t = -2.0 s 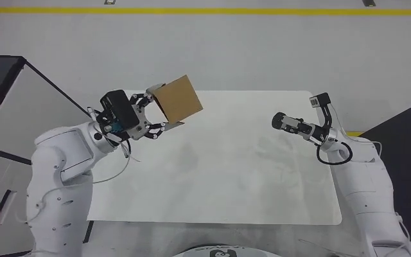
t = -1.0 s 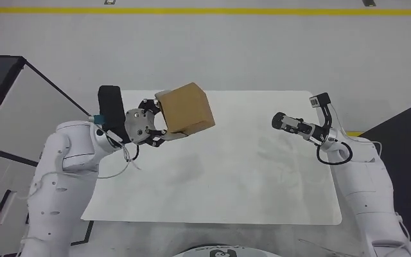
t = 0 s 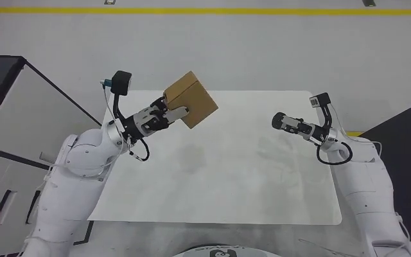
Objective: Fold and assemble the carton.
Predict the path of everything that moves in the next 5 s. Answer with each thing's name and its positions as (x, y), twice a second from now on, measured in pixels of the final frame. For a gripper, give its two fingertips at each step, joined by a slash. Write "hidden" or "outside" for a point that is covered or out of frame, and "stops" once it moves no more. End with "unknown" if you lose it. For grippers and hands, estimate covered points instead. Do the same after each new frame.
brown cardboard carton: (191, 100) (188, 96) (181, 92) (180, 91) (193, 97) (204, 103) (204, 114) (196, 111) (183, 98) (181, 103) (186, 108)
left gripper: (182, 98)/(188, 111) (185, 108)/(179, 97) (185, 113)/(165, 83) (188, 113)/(158, 77) (204, 119)/(174, 83) (214, 132)/(186, 98) (211, 146)/(187, 111) (200, 146)/(180, 114) (178, 126)/(173, 106) (171, 130)/(173, 109) (173, 137)/(176, 114)

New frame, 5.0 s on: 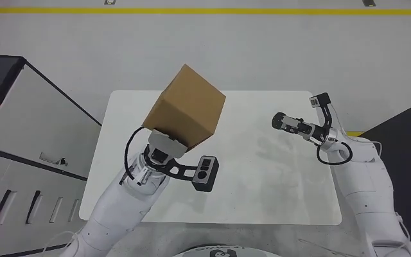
brown cardboard carton: (186, 108) (189, 99) (193, 90) (194, 84) (195, 81) (196, 78) (204, 85) (216, 99) (229, 113) (225, 117) (218, 118)
left gripper: (173, 137)/(176, 114) (180, 122)/(180, 105) (187, 106)/(185, 96) (193, 102)/(185, 90) (198, 105)/(182, 86) (203, 109)/(180, 82) (208, 115)/(188, 84) (214, 123)/(204, 91) (220, 131)/(219, 98) (218, 121)/(220, 112) (213, 107)/(219, 125)

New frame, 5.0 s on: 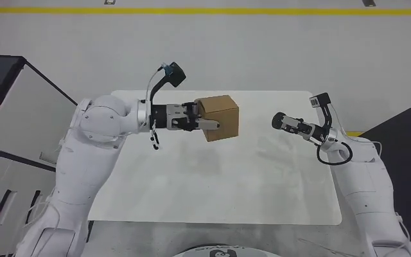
brown cardboard carton: (218, 118) (214, 109) (212, 102) (212, 98) (212, 94) (208, 85) (208, 86) (210, 91) (209, 87) (211, 107) (213, 121)
left gripper: (213, 107)/(219, 125) (208, 92)/(215, 124) (203, 84)/(209, 121) (205, 82)/(208, 117) (208, 86)/(208, 108) (205, 82)/(205, 96) (205, 89)/(204, 92) (205, 94)/(205, 97) (202, 80)/(205, 101) (206, 96)/(207, 121) (208, 108)/(209, 135)

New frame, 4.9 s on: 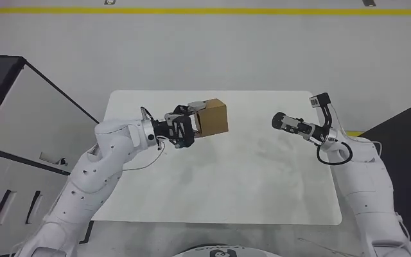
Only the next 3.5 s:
brown cardboard carton: (211, 118) (221, 135) (222, 142) (222, 147) (223, 153) stops
left gripper: (205, 104)/(207, 132) (216, 121)/(218, 150) (217, 128)/(220, 156) (217, 134)/(220, 160) (218, 140)/(221, 165) (216, 138)/(218, 166) (205, 129)/(210, 161) (190, 117)/(197, 153)

